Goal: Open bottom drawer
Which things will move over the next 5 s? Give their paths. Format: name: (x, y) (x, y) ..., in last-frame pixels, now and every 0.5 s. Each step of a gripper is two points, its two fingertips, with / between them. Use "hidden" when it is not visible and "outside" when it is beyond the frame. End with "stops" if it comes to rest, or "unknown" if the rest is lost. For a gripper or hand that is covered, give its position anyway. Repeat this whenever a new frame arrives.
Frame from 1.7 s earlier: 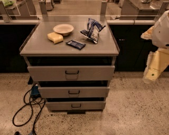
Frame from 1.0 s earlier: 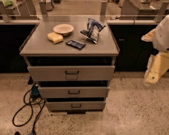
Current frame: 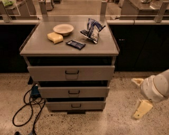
robot gripper: (132, 80)/(134, 118) (129, 89)/(125, 122) (125, 99)/(116, 126) (121, 105)/(112, 129) (119, 108)/(111, 131) (117, 108)/(110, 131) (111, 108)/(104, 130) (104, 110)/(95, 130) (97, 115)/(87, 134) (96, 121)/(86, 134) (96, 117)/(85, 133)

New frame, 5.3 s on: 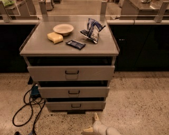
robot gripper: (96, 113)/(84, 130) (95, 105)/(82, 123) (95, 104)/(82, 122) (96, 102)/(83, 119) (97, 98)/(86, 113) (98, 98)/(86, 112) (97, 98)/(86, 110) (94, 99)/(82, 110) (93, 99)/(82, 110) (94, 99)/(83, 111) (93, 99)/(83, 109)

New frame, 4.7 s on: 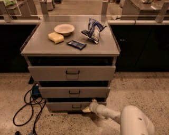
grey drawer with black handle: (76, 105) (76, 105) (76, 105) (76, 106) (76, 106) (76, 107) (76, 108) (76, 109) (76, 109) (76, 110) (75, 111)
robot gripper: (94, 99)/(83, 111) (93, 99)/(84, 109) (92, 99)/(84, 107) (91, 99)/(84, 107) (90, 101)/(84, 108) (89, 102)/(85, 110) (89, 105)/(84, 112) (89, 106)/(85, 114) (89, 107)/(85, 115) (89, 109)/(85, 116) (88, 110)/(84, 118)

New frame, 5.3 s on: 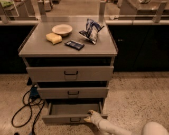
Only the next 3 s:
robot gripper: (88, 112)/(84, 119) (89, 112)/(85, 119) (89, 113)/(84, 121) (89, 115)/(84, 122) (88, 117)/(83, 125) (89, 116)/(84, 124) (90, 116)/(84, 124)

